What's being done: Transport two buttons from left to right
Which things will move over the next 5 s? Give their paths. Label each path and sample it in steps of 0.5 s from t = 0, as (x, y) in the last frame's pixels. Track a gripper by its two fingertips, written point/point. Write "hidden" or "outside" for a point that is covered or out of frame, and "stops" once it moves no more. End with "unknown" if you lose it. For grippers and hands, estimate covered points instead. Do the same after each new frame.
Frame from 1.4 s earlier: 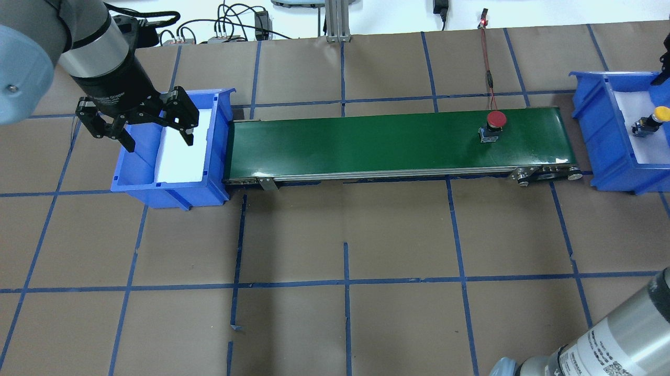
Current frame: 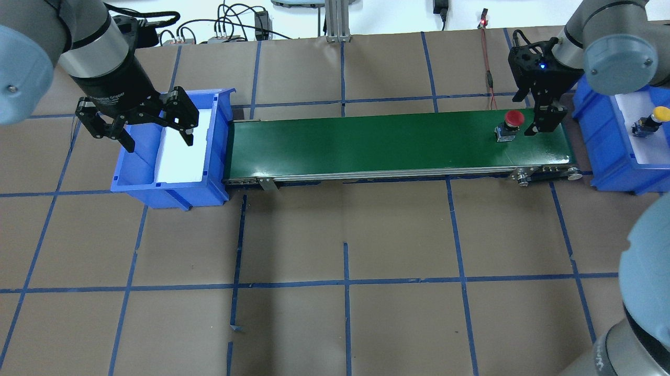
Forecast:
red push button: (509, 126) (515, 126) (522, 118) (574, 102) (655, 90) (650, 123) (646, 129) stops
robot's right gripper: (529, 133)/(518, 102) (524, 136)/(513, 105) (522, 130)/(515, 111) (557, 98)/(553, 84) (664, 100)/(658, 86) (651, 133)/(644, 121) (642, 138)/(633, 124) outside/(651, 86) (656, 86)/(639, 50) (537, 80)/(544, 45) (463, 96)/(499, 73)

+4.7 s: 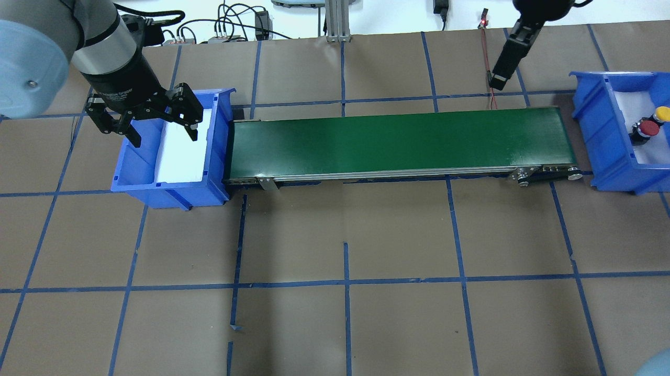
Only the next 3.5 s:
robot's left gripper: (142, 143)/(193, 137) (145, 146)/(198, 142) (144, 149)/(199, 146) (152, 147)/(206, 143) (155, 149)/(209, 145) (149, 169)/(206, 165) (149, 150)/(205, 148) (147, 143)/(203, 143)
robot's right gripper: (497, 87)/(516, 55) (456, 104)/(498, 84) (452, 106)/(502, 93) (453, 105)/(504, 95) (450, 105)/(501, 96) stops

